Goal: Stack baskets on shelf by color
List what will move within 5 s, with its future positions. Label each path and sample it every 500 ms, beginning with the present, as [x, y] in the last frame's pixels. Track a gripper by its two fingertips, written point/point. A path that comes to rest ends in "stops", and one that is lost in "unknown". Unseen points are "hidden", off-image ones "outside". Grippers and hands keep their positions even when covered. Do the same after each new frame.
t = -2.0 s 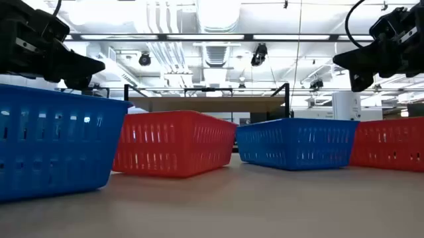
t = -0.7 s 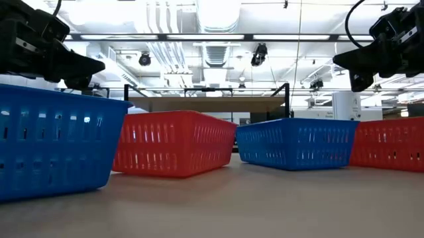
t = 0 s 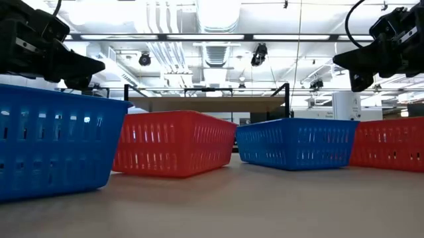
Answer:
blue plastic basket: [297, 143] [297, 143] [297, 143] [297, 143] [297, 143] [297, 143] [285, 123] [254, 72] [245, 59] [252, 72] [258, 84]
robot's right gripper: [327, 85]/[327, 85] [327, 85]/[327, 85] [323, 51]/[323, 51] [306, 66]/[306, 66] [293, 91]/[286, 96] [311, 135]/[298, 132] [308, 149]/[306, 149] [248, 44]/[248, 44] [255, 81]/[255, 81] [259, 84]/[259, 84] [257, 79]/[257, 78]

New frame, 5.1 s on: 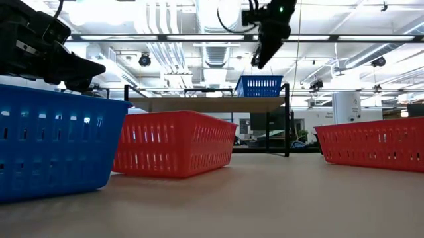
red plastic basket: [173, 143] [173, 143] [173, 143] [173, 143] [173, 143] [173, 143] [174, 144] [179, 133] [187, 105] [195, 83] [200, 86]
robot's left gripper: [102, 78]/[102, 78] [102, 78]/[102, 78] [102, 78]/[102, 78] [107, 41]/[107, 41] [132, 30]/[132, 30] [162, 70]/[147, 61] [164, 133]/[150, 134] [167, 117]/[167, 117] [195, 36]/[195, 36] [193, 81]/[193, 81] [201, 79]/[201, 79]
robot's right gripper: [255, 74]/[255, 73] [244, 86]/[243, 86] [287, 104]/[286, 103] [327, 106]/[326, 106] [322, 101]/[321, 100] [328, 101]/[326, 100] [332, 100]/[331, 100] [332, 100]/[331, 100] [328, 98]/[326, 97] [324, 94]/[323, 93] [323, 93]/[322, 93]

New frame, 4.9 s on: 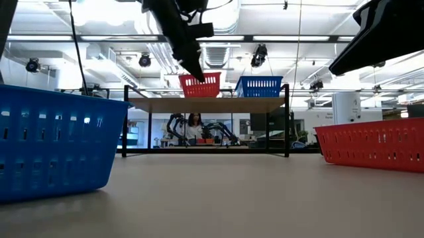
black plastic basket: hidden hidden hidden hidden hidden hidden hidden [13, 79] [129, 27] [155, 72] [163, 87]
blue plastic basket: [45, 142] [45, 142] [45, 142] [45, 142] [45, 142] [48, 142] [53, 141] [58, 141] stops
robot's left gripper: [200, 79]/[200, 79] [202, 79]/[203, 80] [207, 67]/[208, 68] [163, 22]/[161, 19] outside outside outside outside [130, 14]/[130, 14] [150, 61]/[150, 61] [156, 82]/[156, 82]
robot's right gripper: [323, 93]/[322, 93] [323, 93]/[322, 93] [323, 93]/[322, 92] [317, 96]/[316, 96] [312, 93]/[312, 92] [310, 89]/[310, 88] stops

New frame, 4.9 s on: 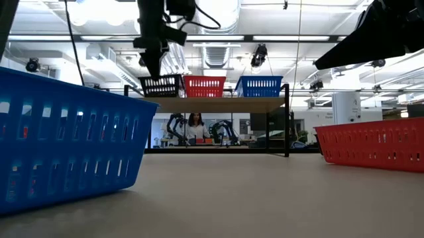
robot's left gripper: [154, 80]/[154, 80] [161, 82]/[161, 82] [162, 80]/[162, 80] [162, 74]/[161, 75] [159, 76]/[158, 76] [153, 75]/[153, 75] [155, 73]/[154, 73] [164, 80]/[162, 81] [161, 80]/[161, 80] [157, 77]/[157, 77] [156, 78]/[155, 78]

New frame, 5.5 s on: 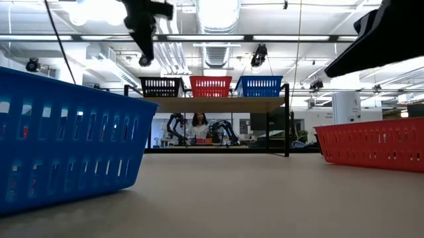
red plastic basket: [384, 143] [382, 144] [379, 144] [363, 132] [291, 74] [219, 16] [209, 63] [213, 77] [213, 85] stops
robot's left gripper: [150, 56]/[149, 57] [162, 39]/[161, 37] [172, 36]/[169, 29] [177, 40]/[174, 32] [169, 41]/[167, 35] [160, 49]/[158, 44] stops
robot's right gripper: [319, 94]/[318, 93] [396, 82]/[389, 84] outside/[422, 133] [407, 151]/[401, 150] [316, 66]/[316, 66] [216, 3]/[216, 3] [202, 56]/[202, 56] [204, 72]/[204, 71] [207, 65]/[207, 63] [208, 69]/[210, 67] [212, 73]/[213, 74]

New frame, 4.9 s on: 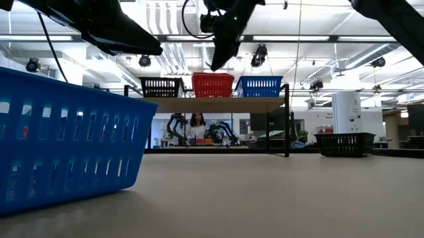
blue plastic basket: [58, 141] [58, 141] [58, 141] [58, 141] [58, 141] [58, 141] [58, 141] [58, 141] [58, 141] [100, 140] [152, 138]
robot's left gripper: [160, 50]/[158, 46] [160, 50]/[158, 46] [160, 51]/[158, 47] [158, 54]/[156, 50] [158, 54]/[156, 50] [158, 54]/[156, 50] [158, 54]/[156, 50] [156, 52]/[153, 48] outside outside [127, 116]/[127, 113]
robot's right gripper: [212, 74]/[212, 75] [211, 80]/[211, 80] [211, 79]/[211, 78] [206, 70]/[207, 70] [210, 70]/[210, 71] [212, 78]/[213, 77] [212, 82]/[212, 81] [210, 54]/[210, 54] [212, 72]/[209, 73] [184, 51]/[177, 55] [219, 80]/[202, 84]

